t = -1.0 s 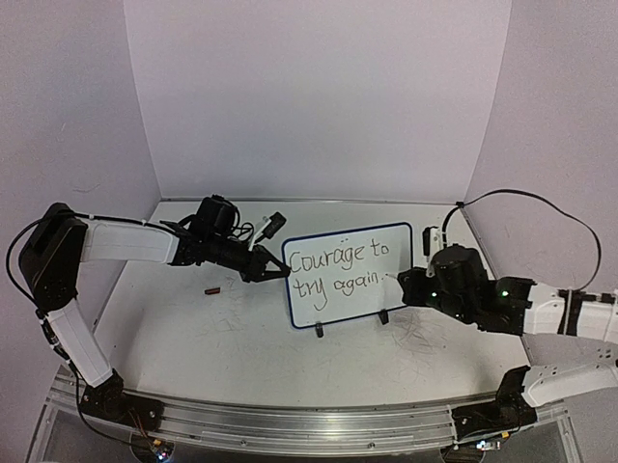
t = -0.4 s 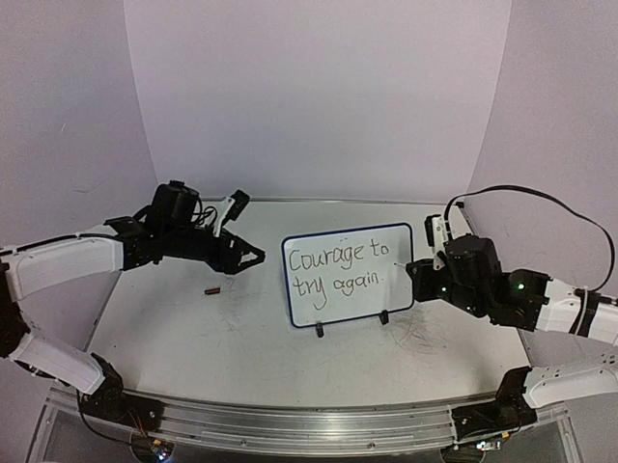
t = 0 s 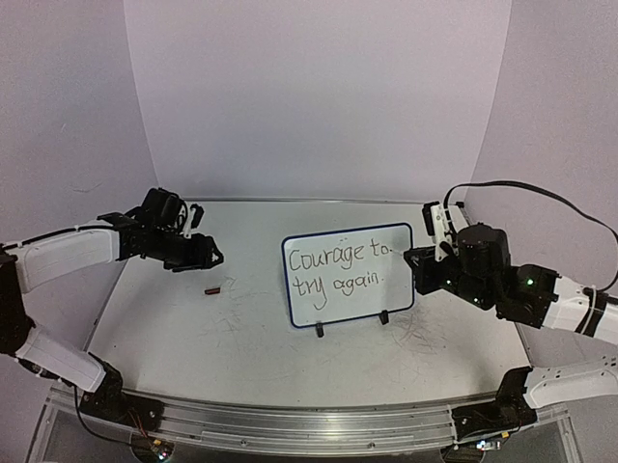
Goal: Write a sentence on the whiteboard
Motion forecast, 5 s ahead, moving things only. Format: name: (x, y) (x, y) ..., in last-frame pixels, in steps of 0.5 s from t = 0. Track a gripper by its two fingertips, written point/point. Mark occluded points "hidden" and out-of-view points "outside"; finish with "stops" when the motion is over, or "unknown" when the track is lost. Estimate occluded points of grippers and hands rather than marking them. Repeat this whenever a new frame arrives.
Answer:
red marker cap: (212, 291) (212, 291) (213, 294) (213, 296) (212, 295) (211, 295) (211, 295) (221, 253) (231, 209) (240, 185) (247, 174)
white marker pen: (412, 257) (416, 254) (417, 254) (415, 255) (411, 258) (408, 259) (406, 258) (368, 245) (329, 231) (305, 214) (291, 196)
robot's left gripper: (201, 263)/(222, 260) (205, 280)/(223, 284) (214, 292)/(223, 296) (214, 293)/(220, 295) (207, 291)/(213, 291) (185, 276)/(208, 269) (199, 297)/(222, 296) (207, 295)/(211, 295) (218, 217)/(220, 214) (248, 176)/(248, 172) (246, 172)/(246, 168)
robot's right gripper: (406, 255)/(409, 254) (413, 252)/(416, 251) (413, 252)/(415, 252) (413, 252)/(415, 252) (406, 258)/(408, 257) (404, 253)/(406, 253) (400, 255)/(402, 254) (399, 255)/(402, 254) (354, 237)/(356, 236) (291, 198)/(294, 197) (285, 185)/(288, 184)

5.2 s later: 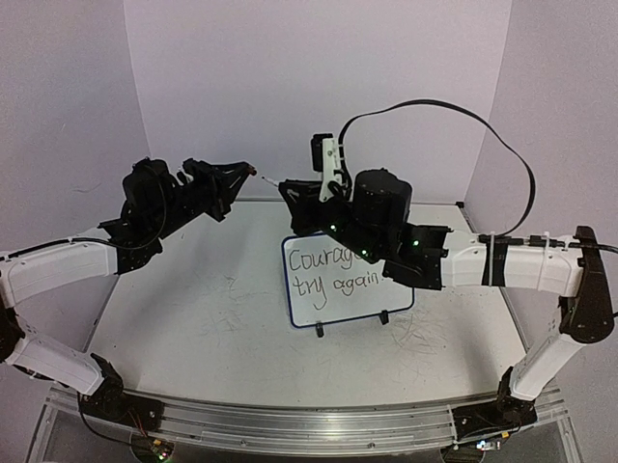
red marker cap: (250, 170) (253, 171) (254, 170) (254, 170) (246, 163) (242, 155) (332, 179) (455, 223) (440, 260) (428, 291) (428, 291)
white marker pen: (286, 188) (282, 185) (279, 185) (276, 184) (264, 176) (258, 166) (346, 188) (466, 232) (451, 274) (438, 310) (438, 310)
robot's left gripper: (246, 170)/(246, 166) (250, 173)/(250, 169) (250, 170)/(249, 166) (253, 171)/(252, 167) (247, 167)/(246, 163) (229, 152)/(229, 149) (223, 159)/(223, 130) (212, 161)/(221, 138) (217, 166)/(226, 144) (204, 159)/(223, 139) (127, 101)/(159, 82)
robot's right gripper: (282, 186)/(285, 185) (279, 181)/(282, 181) (278, 184)/(281, 183) (275, 180)/(278, 180) (256, 171)/(259, 171) (238, 158)/(241, 157) (367, 166)/(370, 166) (456, 265)/(458, 266) (445, 291)/(448, 294) (466, 266)/(484, 284) (566, 143)/(596, 163)

